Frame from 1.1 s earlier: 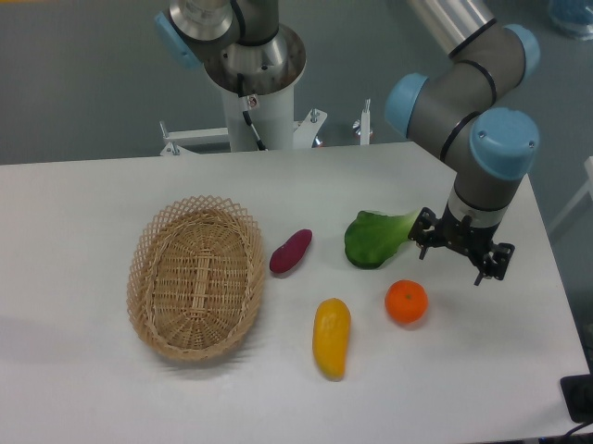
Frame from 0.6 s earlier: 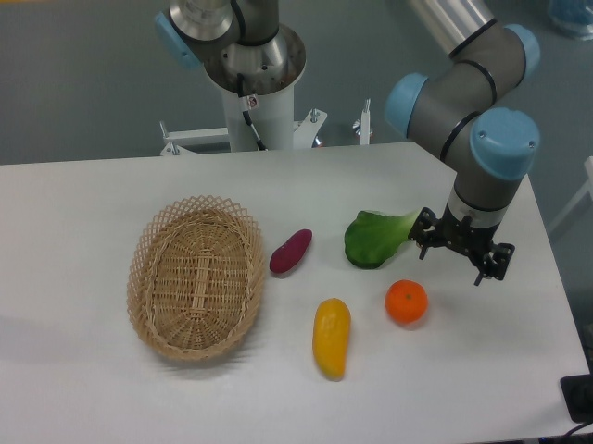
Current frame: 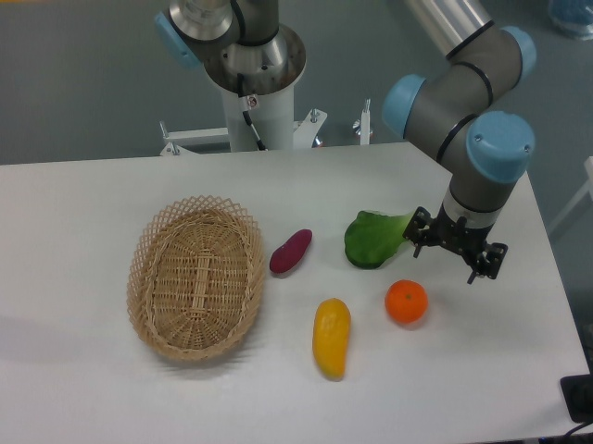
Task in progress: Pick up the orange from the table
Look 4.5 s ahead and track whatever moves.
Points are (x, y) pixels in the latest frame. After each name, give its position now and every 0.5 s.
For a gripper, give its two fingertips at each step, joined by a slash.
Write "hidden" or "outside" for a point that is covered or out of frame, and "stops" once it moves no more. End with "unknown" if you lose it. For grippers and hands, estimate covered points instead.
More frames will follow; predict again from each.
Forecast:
orange: (406, 302) (406, 302) (406, 302) (406, 302) (405, 301) (401, 300) (404, 300) (422, 296) (444, 291) (461, 287)
gripper: (470, 277)/(420, 253) (459, 279)/(412, 256) (442, 285)/(397, 260) (425, 302)/(382, 277) (424, 306)/(381, 281) (421, 308)/(379, 283) (417, 308)/(391, 293) (437, 306)/(409, 291) (470, 295)/(437, 280) (481, 294)/(449, 279)

